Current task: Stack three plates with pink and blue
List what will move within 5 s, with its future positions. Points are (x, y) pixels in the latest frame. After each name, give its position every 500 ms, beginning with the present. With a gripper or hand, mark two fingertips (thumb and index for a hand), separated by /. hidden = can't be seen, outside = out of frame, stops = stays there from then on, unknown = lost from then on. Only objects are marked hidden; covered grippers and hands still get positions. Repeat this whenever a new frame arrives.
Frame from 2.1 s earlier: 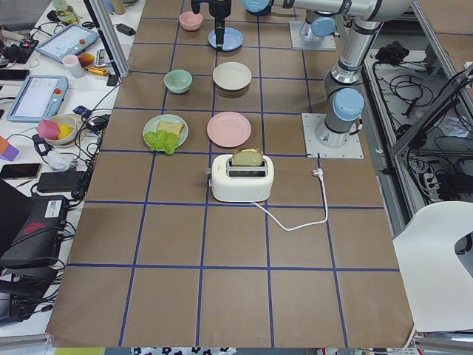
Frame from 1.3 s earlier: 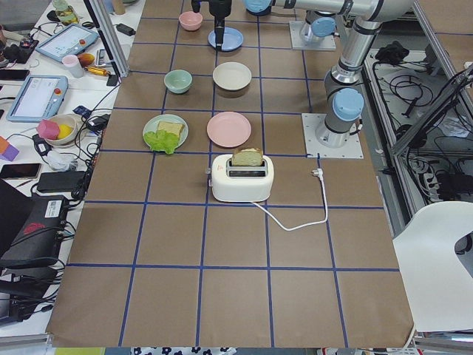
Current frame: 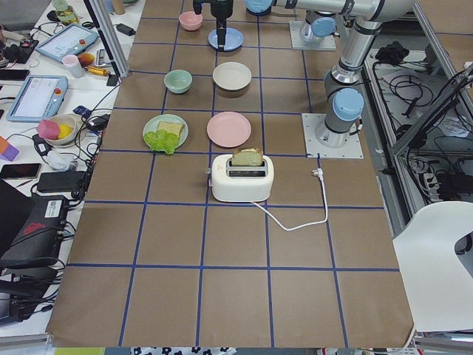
pink plate: (229, 129) (229, 129) (229, 129) (229, 129) (229, 129) (229, 129) (229, 126) (229, 111) (230, 97) (232, 83) (234, 70)
robot's left gripper: (221, 53)/(221, 38) (228, 65)/(228, 51) (230, 91)/(231, 77) (232, 108)/(233, 95) (228, 116)/(230, 103) (231, 118)/(231, 113) (231, 113)/(231, 112) (229, 98)/(229, 97) (230, 70)/(230, 69) (232, 51)/(232, 50) (234, 50)/(234, 49)
robot's right gripper: outside outside outside outside outside (223, 6)/outside (225, 14)/(224, 6) (223, 20)/(223, 13) (226, 25)/(226, 19) (226, 30)/(226, 25) (225, 32)/(224, 27)

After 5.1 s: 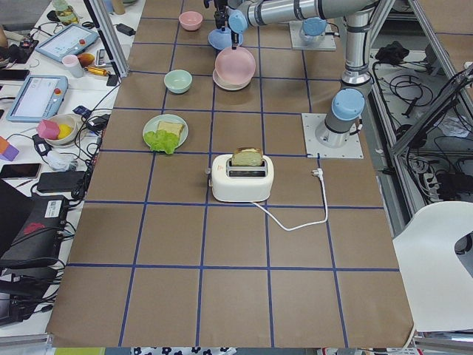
pink plate: (235, 66) (234, 72) stops
blue plate: (225, 38) (225, 38) (225, 38) (225, 38) (224, 38) (224, 38) (220, 30) (218, 32) (217, 39) (219, 46) (221, 54)
human hand: (20, 38)/(24, 41) (20, 38)/(24, 41) (19, 39)/(23, 42) (16, 42)/(17, 45) (14, 44)/(11, 48) (18, 44)/(15, 47) stops
robot's left gripper: (234, 51)/(234, 51) (233, 57)/(233, 56) (228, 55)/(227, 45) (220, 51)/(218, 38) (223, 53)/(222, 39) (229, 51)/(229, 36) stops
robot's right gripper: (224, 32)/(224, 28) (224, 33)/(224, 29) (225, 33)/(225, 30) (224, 31)/(224, 31) (224, 30)/(224, 30) (224, 29)/(224, 28) (221, 23)/(221, 22) (218, 18)/(218, 18) (219, 26)/(220, 26) (223, 34)/(224, 34) (226, 44)/(226, 44)

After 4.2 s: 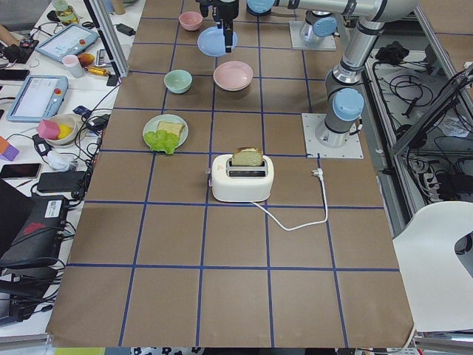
blue plate: (217, 41) (219, 49) (222, 56) (224, 64) (225, 67) (227, 69) (228, 70) (229, 70) stops
robot's right gripper: (221, 30)/(221, 29) (225, 36)/(225, 36) (227, 47)/(227, 47) (229, 52)/(229, 52) (230, 55)/(231, 55) (232, 57)/(232, 57) (233, 58)/(233, 57) stops

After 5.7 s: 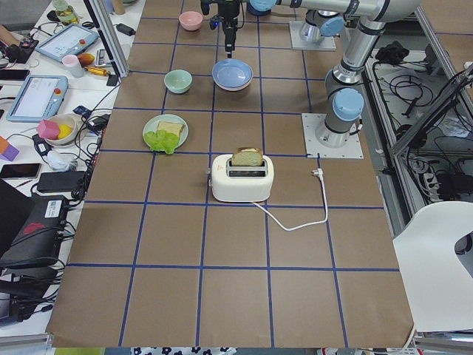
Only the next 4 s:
robot's right gripper: (231, 59)/(234, 53) (224, 51)/(227, 43) (227, 44)/(228, 35) (231, 35)/(230, 26) (233, 26)/(232, 16) (233, 7)/outside outside outside outside

